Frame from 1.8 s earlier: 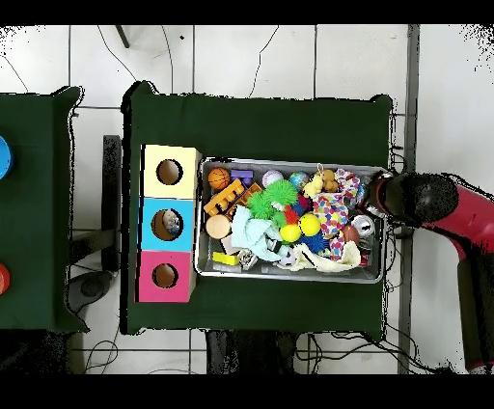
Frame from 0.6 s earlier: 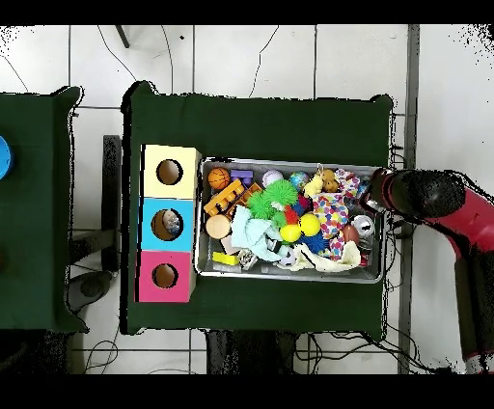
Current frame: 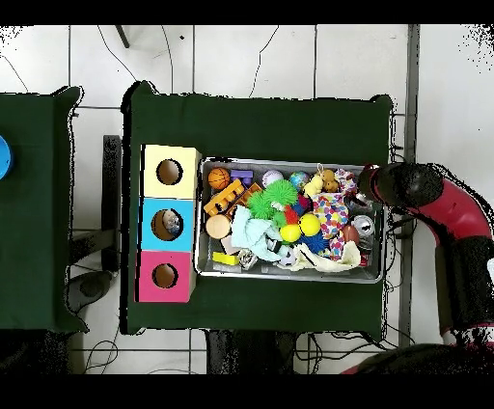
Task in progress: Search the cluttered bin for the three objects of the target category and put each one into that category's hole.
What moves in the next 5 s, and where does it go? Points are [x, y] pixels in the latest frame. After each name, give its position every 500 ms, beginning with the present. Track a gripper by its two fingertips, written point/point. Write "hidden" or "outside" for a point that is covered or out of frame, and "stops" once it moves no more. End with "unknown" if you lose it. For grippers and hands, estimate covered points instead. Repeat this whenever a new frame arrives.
gripper: [347, 192]/[353, 179] [356, 190]/[362, 178] [371, 193]/[379, 181] [373, 191]/[381, 179] [366, 190]/[374, 178] [365, 196]/[373, 184] [364, 203]/[373, 192] [360, 210]/[370, 200] [360, 205]/[370, 195] [366, 198]/[368, 197] [373, 196]/[373, 196]

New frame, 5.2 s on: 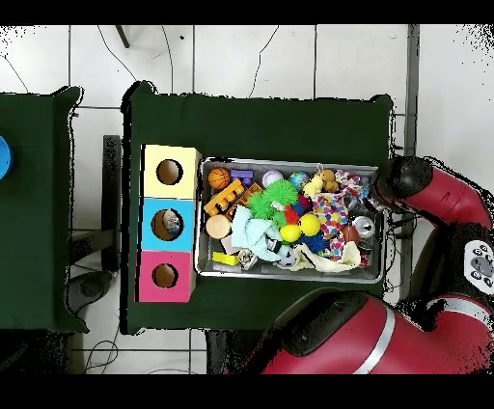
gripper: [377, 201]/[377, 201] [379, 203]/[379, 203] [379, 191]/[379, 191] [385, 188]/[385, 188] [380, 188]/[380, 188] [370, 188]/[370, 188] [365, 189]/[368, 186] [360, 192]/[371, 183] [351, 196]/[363, 188] [357, 198]/[370, 192] [365, 206]/[379, 200]

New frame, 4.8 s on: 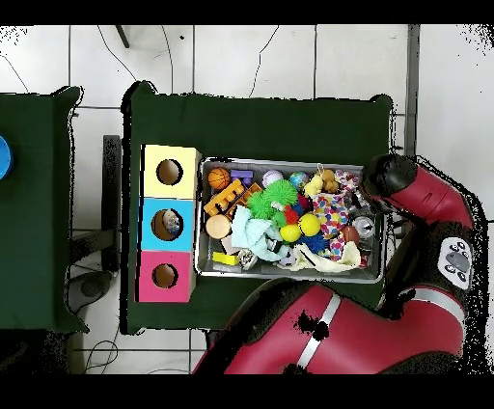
crumpled clear plastic bottle: [360, 198] [360, 198] [360, 198] [360, 198] [360, 198] [361, 198] [363, 193] [368, 180] [356, 170] [334, 162] [298, 162]
gripper: [361, 202]/[374, 196] [367, 207]/[380, 201] [362, 207]/[375, 201] [361, 206]/[374, 200] [361, 201]/[370, 197] [361, 201]/[369, 198] [367, 196]/[375, 192] [377, 188]/[386, 184] [372, 175]/[381, 171] [332, 160]/[341, 158] [295, 167]/[304, 164]

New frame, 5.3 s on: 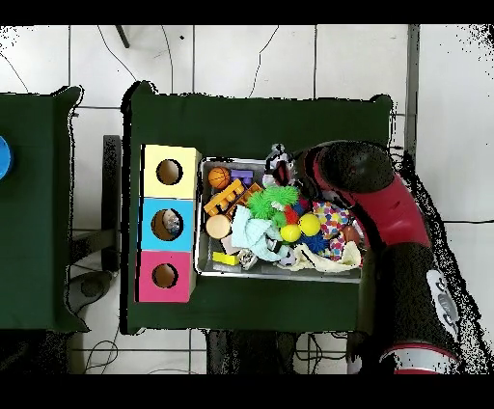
crumpled clear plastic bottle: [278, 165] [257, 156] [232, 145] [202, 141] [198, 158] [193, 169] [173, 180] [156, 199] [158, 212] [162, 222] [163, 226]
gripper: [277, 170]/[286, 168] [256, 162]/[266, 160] [233, 144]/[243, 145] [204, 135]/[212, 141] [202, 153]/[209, 162] [201, 162]/[204, 173] [176, 177]/[177, 187] [161, 197]/[161, 208] [162, 211]/[162, 221] [163, 220]/[163, 230] [163, 228]/[163, 237]

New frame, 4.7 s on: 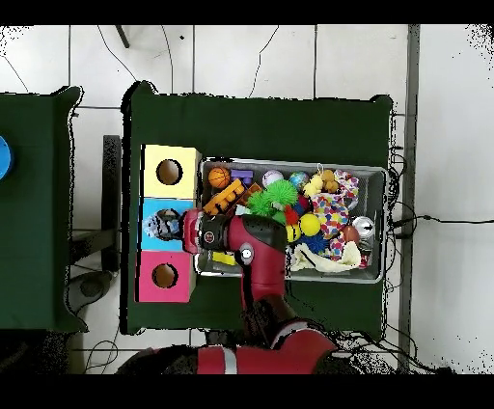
gripper: [163, 224]/[163, 234] [163, 227]/[163, 236] [158, 222]/[159, 232] [158, 218]/[159, 235] [167, 220]/[168, 236] [179, 242]/[185, 257] [191, 244]/[200, 256] [191, 243]/[201, 255] [200, 241]/[209, 252] [230, 223]/[240, 235] [269, 204]/[280, 214]

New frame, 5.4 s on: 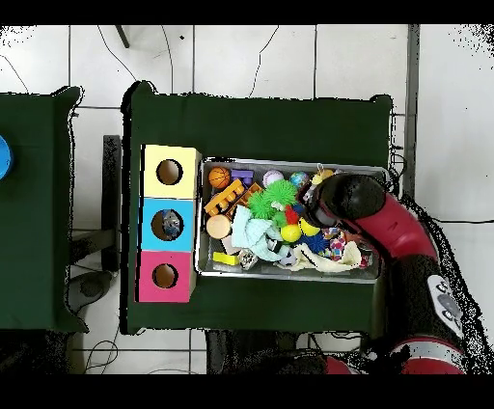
gripper: [309, 200]/[321, 208] [350, 193]/[363, 201] [361, 176]/[374, 183] [346, 171]/[360, 176] [339, 180]/[353, 183] [344, 206]/[358, 208] [347, 213]/[361, 214] [345, 210]/[359, 211] [354, 206]/[368, 206] [354, 198]/[368, 199] [355, 190]/[369, 190]

